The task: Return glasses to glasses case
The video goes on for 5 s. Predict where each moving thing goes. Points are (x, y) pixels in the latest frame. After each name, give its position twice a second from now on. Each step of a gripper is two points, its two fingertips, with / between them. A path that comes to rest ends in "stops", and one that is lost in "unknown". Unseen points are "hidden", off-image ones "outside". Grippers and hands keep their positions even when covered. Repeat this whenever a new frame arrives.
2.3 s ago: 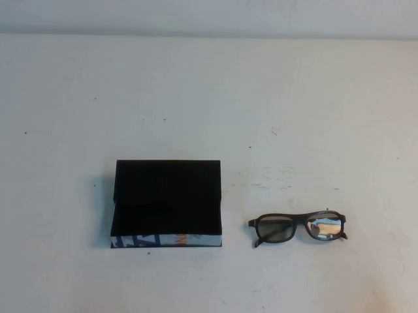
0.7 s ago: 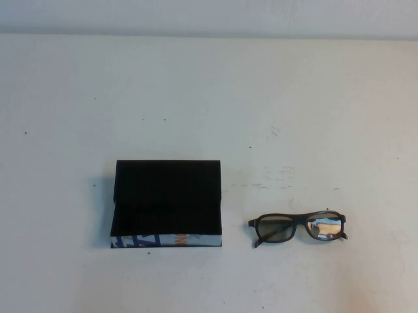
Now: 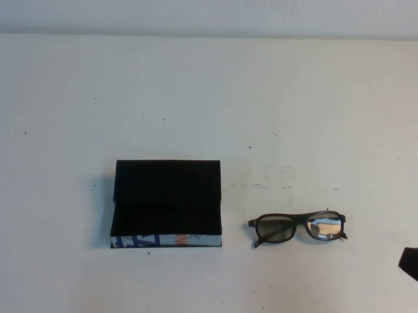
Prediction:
dark-framed glasses: (298, 228) (298, 228) (298, 228) (298, 228) (298, 228) (297, 226) (297, 226) (306, 226) (267, 222) (217, 217) (167, 213)
robot's right gripper: (414, 258)/(414, 258) (380, 258)/(380, 258) (301, 221)/(301, 220) (308, 225)/(305, 204) (298, 225)/(295, 206) (299, 231)/(296, 212) (300, 233)/(296, 215) (305, 231)/(305, 227) (226, 202)/(225, 197) (161, 214)/(161, 209) (167, 218)/(167, 214)

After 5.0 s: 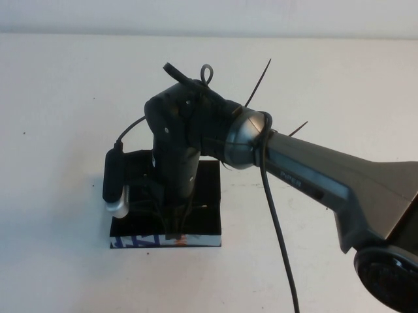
dark-framed glasses: (167, 213) (167, 215) (170, 204) (168, 218) stops
robot's left gripper: outside outside outside outside outside outside outside outside (65, 258)/(65, 258) (150, 247)/(150, 247) (156, 251)/(156, 251)
robot's right gripper: (167, 218)/(167, 214) (167, 224)/(167, 211) (169, 213)/(168, 191) (165, 212)/(165, 190) (163, 205)/(165, 194) (196, 155)/(196, 155) (201, 150)/(201, 150) (213, 142)/(213, 142) (214, 138)/(214, 138) (213, 135)/(213, 135) (202, 129)/(202, 129)

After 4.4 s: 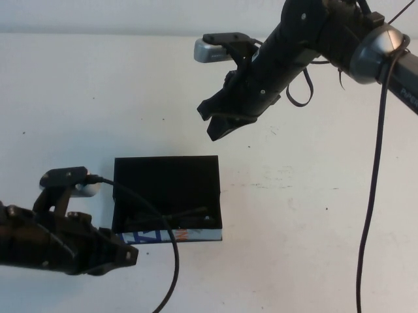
black glasses case with patterned sides: (167, 200) (167, 200) (167, 200) (167, 202) (166, 208) (165, 217) (164, 223) stops
robot's left gripper: (144, 257)/(144, 257) (156, 251)/(156, 251) (161, 250)/(161, 250) (162, 250)/(162, 250) (162, 250)/(162, 250) (162, 248)/(162, 248) (128, 228)/(128, 228) (35, 187)/(35, 187) outside outside outside
robot's right gripper: (214, 134)/(214, 134) (206, 130)/(206, 130) (195, 143)/(195, 143) (193, 150)/(193, 150) (189, 162)/(189, 162) (167, 190)/(167, 190) (172, 222)/(172, 222) (166, 223)/(166, 223) (210, 174)/(210, 174) (302, 215)/(302, 215) (338, 263)/(338, 263)

